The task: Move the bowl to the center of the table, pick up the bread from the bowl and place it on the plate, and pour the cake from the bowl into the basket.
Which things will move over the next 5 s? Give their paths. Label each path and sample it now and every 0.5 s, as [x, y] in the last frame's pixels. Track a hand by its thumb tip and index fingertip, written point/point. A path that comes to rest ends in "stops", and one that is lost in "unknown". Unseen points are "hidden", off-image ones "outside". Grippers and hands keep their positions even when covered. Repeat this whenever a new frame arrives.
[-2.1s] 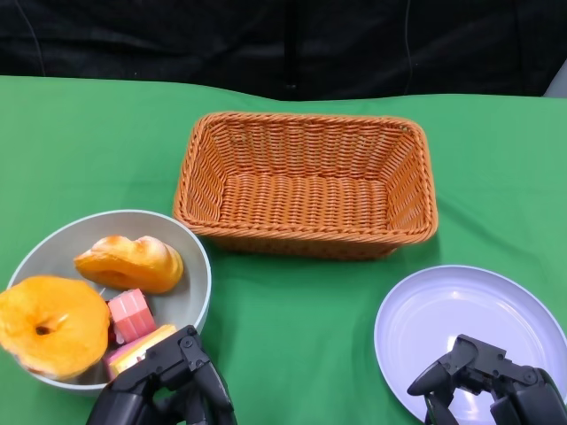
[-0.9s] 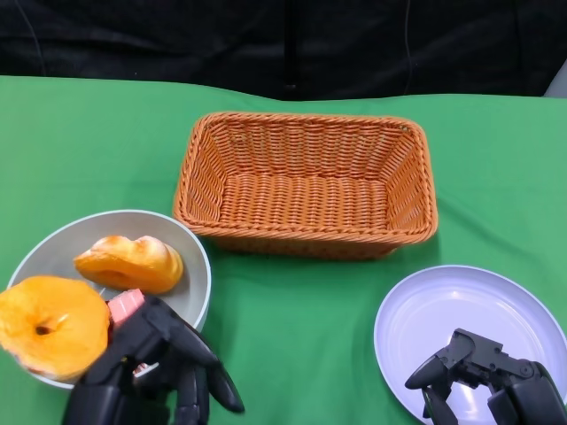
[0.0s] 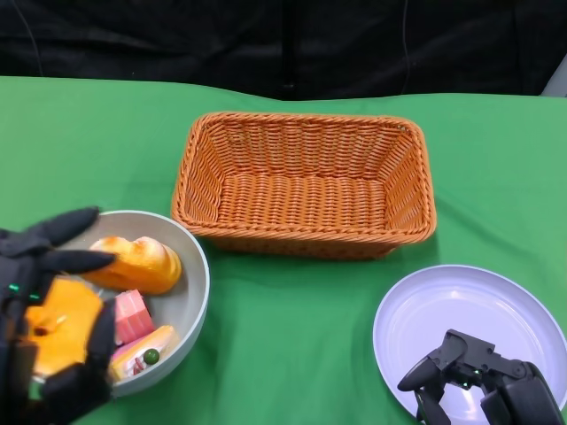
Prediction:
grey bowl: [108, 303] [108, 303] [108, 303] [107, 304] [105, 305] [112, 303] [137, 308] [170, 312] [202, 316] [234, 320] [254, 322]
orange and white ring bread: [129, 264] [129, 264] [129, 264] [128, 264] [128, 265] [134, 264] [154, 267] [184, 271] [213, 274] [243, 278] [260, 280]
golden ring bread: [52, 327] [52, 327] [52, 327] [51, 328] [50, 329] [56, 328] [81, 336] [115, 340] [148, 344] [181, 347] [202, 352]
pink striped cake cube: [131, 316] [131, 316] [131, 316] [130, 317] [129, 317] [136, 315] [160, 320] [190, 323] [220, 327] [250, 330] [268, 332]
layered cake slice with green berry: [144, 354] [144, 354] [144, 354] [143, 355] [142, 356] [149, 354] [179, 359] [210, 364] [242, 369] [273, 374] [295, 375]
left robot hand: [110, 300]/[98, 211] [40, 275]/[0, 221] outside outside outside [0, 283]/[2, 233] [4, 285]/[35, 239] [35, 273]/[64, 245] [67, 261]/[93, 251] [99, 249]/[121, 257] [134, 256]/[152, 265]
right robot hand: [420, 390]/[399, 387] [417, 389]/[395, 385] [414, 388]/[392, 385] [414, 389]/[392, 386] [414, 390]/[392, 387] [413, 391]/[391, 389] [413, 391]/[391, 389] [405, 392]/[392, 352] [397, 393]/[394, 316] [389, 394]/[395, 280] [369, 365]/[374, 247]

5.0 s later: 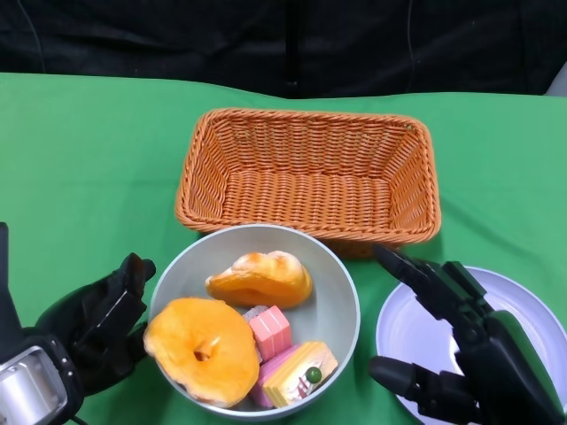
grey bowl: [254, 322] [265, 323] [280, 325] [283, 325] [280, 325] [278, 325] [277, 326] [277, 327] [276, 325] [274, 324] [271, 319]
orange and white ring bread: [260, 280] [268, 280] [279, 281] [281, 282] [279, 282] [277, 283] [275, 283] [272, 282] stops
golden ring bread: [202, 352] [214, 353] [231, 357] [235, 359] [234, 359] [233, 359] [234, 360] [235, 363] [234, 359] [231, 356] [227, 349]
pink striped cake cube: [268, 332] [279, 333] [291, 334] [294, 334] [293, 334] [293, 334] [292, 335] [292, 335] [291, 335] [290, 333] [287, 329]
layered cake slice with green berry: [295, 375] [308, 375] [324, 375] [326, 375] [325, 375] [324, 374] [325, 374] [327, 375] [324, 374] [322, 372] [319, 364]
lavender plate: [473, 352] [473, 352] [478, 352] [485, 352] [485, 352] [483, 351] [481, 350] [479, 350] stops
left robot hand: [134, 256]/[152, 265] [153, 260]/[167, 268] [172, 267]/[185, 273] [178, 276]/[183, 282] [165, 284]/[153, 280] [162, 284]/[148, 279] [162, 284]/[149, 278] stops
right robot hand: [369, 365]/[374, 247] [345, 337]/[339, 227] [321, 328]/[310, 223] [302, 300]/[287, 207] [288, 308]/[265, 221] [285, 307]/[257, 233] [285, 303]/[254, 234] [285, 299]/[253, 228] [278, 312]/[244, 242] [275, 322]/[240, 257] [272, 310]/[243, 258]

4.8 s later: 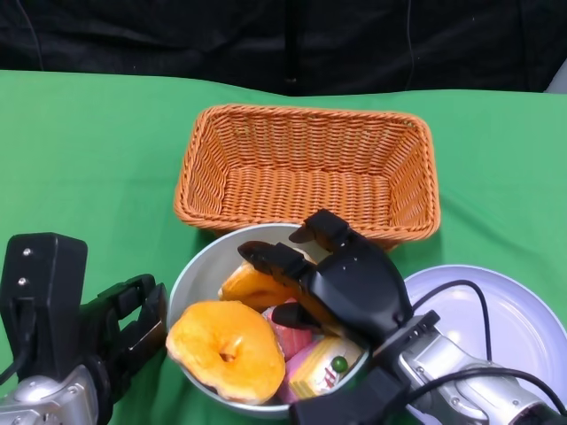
orange and white ring bread: [269, 280] [271, 282] [269, 277] [255, 257] [255, 250] [283, 256] [335, 265] [401, 275] [453, 282] [481, 285] [463, 295]
lavender plate: [476, 351] [476, 351] [476, 351] [476, 351] [476, 351] [476, 351] [476, 351] [476, 351] [475, 350] [472, 346] [466, 328]
left robot hand: [160, 285]/[151, 278] [165, 284]/[155, 276] [163, 283]/[154, 274] [166, 283]/[157, 274] [166, 285]/[158, 276] [167, 285]/[159, 276] [168, 284]/[160, 275] [170, 282]/[161, 272] stops
right robot hand: [272, 314]/[239, 249] [271, 303]/[250, 271] [271, 301]/[263, 282] [263, 289]/[254, 270] [274, 286]/[261, 267] [300, 294]/[291, 274] [352, 304]/[342, 283] [418, 312]/[405, 291] [466, 317]/[453, 294] [492, 318]/[476, 290] [481, 337]/[454, 282]

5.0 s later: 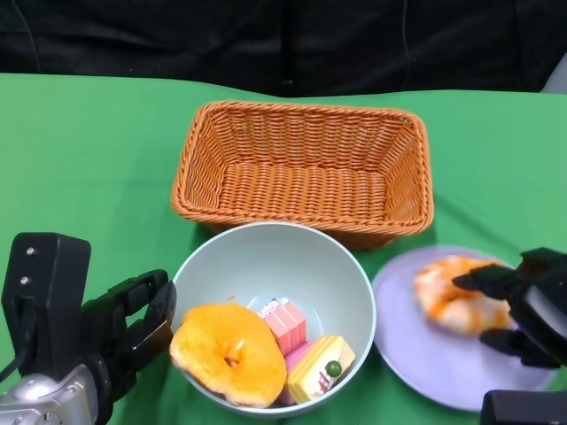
orange and white ring bread: [463, 295] [457, 292] [450, 290] [447, 289] stops
lavender plate: [466, 328] [464, 322] [462, 316] stops
right robot hand: [481, 337]/[454, 282] [431, 351]/[402, 261] [381, 364]/[351, 241] [320, 358]/[286, 232] [276, 365]/[232, 253] [280, 379]/[222, 276] [276, 378]/[215, 274] [283, 395]/[214, 289] [288, 401]/[218, 299] [284, 393]/[214, 294] [272, 381]/[210, 286]

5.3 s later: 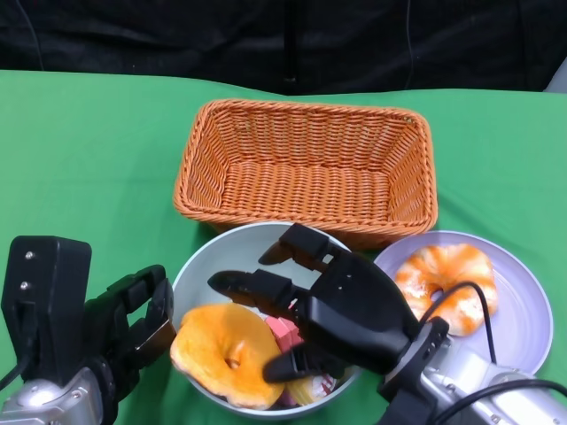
left robot hand: [167, 280]/[161, 267] [165, 282]/[160, 270] [161, 280]/[155, 269] [154, 280]/[147, 268] [156, 282]/[149, 270] [157, 281]/[151, 268] [159, 282]/[152, 269] [162, 286]/[156, 272] [165, 286]/[163, 272] [168, 285]/[171, 270] [173, 282]/[179, 264]
right robot hand: [264, 374]/[208, 282] [247, 341]/[211, 280] [239, 348]/[204, 283] [228, 375]/[191, 295] [230, 380]/[192, 294] [244, 371]/[208, 285] [253, 377]/[212, 288] [243, 374]/[198, 285] [241, 367]/[194, 288] [237, 361]/[190, 293] [222, 358]/[184, 305]

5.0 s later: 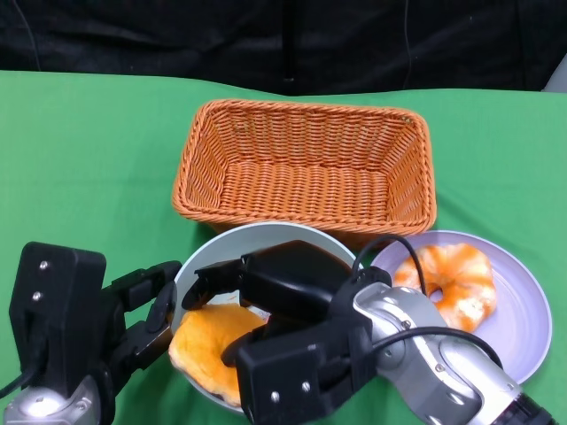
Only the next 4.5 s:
golden ring bread: [228, 356] [229, 361] [233, 361] [238, 360] stops
left robot hand: [173, 282]/[179, 264] [175, 290]/[181, 273] [175, 292]/[177, 277] [171, 291]/[170, 277] [166, 288]/[161, 275] [165, 288]/[160, 273] [168, 287]/[166, 271] [171, 284]/[174, 268] [173, 283]/[181, 265] [172, 285]/[183, 267]
right robot hand: [222, 358]/[184, 305] [220, 359]/[186, 315] [221, 342]/[203, 325] [224, 319]/[215, 317] [232, 302]/[222, 300] [236, 326]/[204, 296] [237, 345]/[194, 299] [237, 361]/[186, 304] [237, 371]/[181, 307] [237, 363]/[182, 309]

